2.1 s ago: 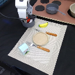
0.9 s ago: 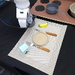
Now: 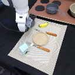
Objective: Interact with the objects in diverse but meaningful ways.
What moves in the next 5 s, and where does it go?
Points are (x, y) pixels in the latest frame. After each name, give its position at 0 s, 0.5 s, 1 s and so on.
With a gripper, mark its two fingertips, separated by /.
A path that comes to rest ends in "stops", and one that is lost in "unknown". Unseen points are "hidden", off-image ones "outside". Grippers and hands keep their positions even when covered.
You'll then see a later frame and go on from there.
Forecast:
gray two-handled pot: (28, 21) (29, 22) (29, 22) (31, 19) (33, 11) (36, 4) (38, 2) (39, 1) (40, 1) (39, 2) (39, 3)
gripper: (26, 28)/(27, 24) (27, 27)/(27, 27) (27, 27)/(27, 27) (27, 22)/(27, 22) (30, 15)/(30, 15) (34, 6)/(34, 5) (37, 0)/(37, 0) (39, 2)/(39, 2) (41, 2)/(41, 2) (40, 5)/(40, 5) (39, 7)/(39, 7)

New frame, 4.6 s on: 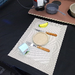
gray two-handled pot: (39, 2) (39, 4) (40, 4) stops
red toy fruit: (36, 0) (37, 2) (37, 3) stops
gripper: (40, 6)/(40, 5) (39, 7)/(39, 7) (40, 8)/(40, 8) (41, 9)/(41, 7) (42, 5)/outside outside outside (49, 2)/outside (49, 10)/(50, 4) (48, 18)/(50, 12) (46, 21)/(49, 15)

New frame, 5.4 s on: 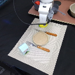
yellow toy banana: (43, 25) (43, 25) (43, 25) (43, 25) (44, 26) (47, 24) (50, 23) (48, 26) (46, 31) (43, 36) (41, 39)
gripper: (45, 23)/(47, 17) (44, 26)/(45, 19) (43, 26)/(45, 20) (43, 26)/(44, 21) (44, 25)/(44, 23) (45, 24)/(46, 23) (49, 20)/(49, 19) (44, 26)/(45, 25) (38, 36)/(39, 34) (38, 37)/(40, 36) (39, 38)/(40, 35)

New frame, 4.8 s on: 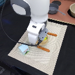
yellow toy banana: (42, 39) (41, 39) (40, 40) stops
gripper: (39, 37)/(40, 36) (38, 40)/(41, 34) (38, 39)/(44, 30) (34, 33)/(42, 24) (26, 38)/(36, 29) (19, 43)/(32, 36) (20, 44)/(33, 40) (22, 47)/(34, 41) (23, 48)/(33, 42) (21, 49)/(32, 42) (20, 50)/(31, 43)

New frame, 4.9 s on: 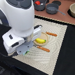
light blue milk carton: (24, 49) (24, 49) (24, 49) (24, 49) (24, 50) (31, 44) (40, 37) (47, 28) (50, 20) (50, 17) (47, 17)
gripper: (20, 50)/(31, 43) (19, 50)/(30, 44) (20, 51)/(30, 45) (21, 51)/(28, 46) (21, 51)/(28, 47) (26, 47)/(34, 42) (37, 37)/(43, 32) (46, 27)/(50, 22) (51, 20)/(54, 15) (51, 17)/(52, 12) (48, 17)/(48, 13)

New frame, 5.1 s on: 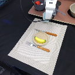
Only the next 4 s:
light blue milk carton: (46, 17) (46, 17) (46, 17) (46, 18) (45, 21) (44, 23) stops
gripper: (47, 18)/(47, 14) (47, 18)/(47, 14) (47, 18)/(47, 14) (47, 18)/(47, 14) (45, 22)/(46, 18) (45, 25)/(45, 20) (46, 25)/(47, 20) (49, 18)/(50, 12) (51, 11)/(51, 5)

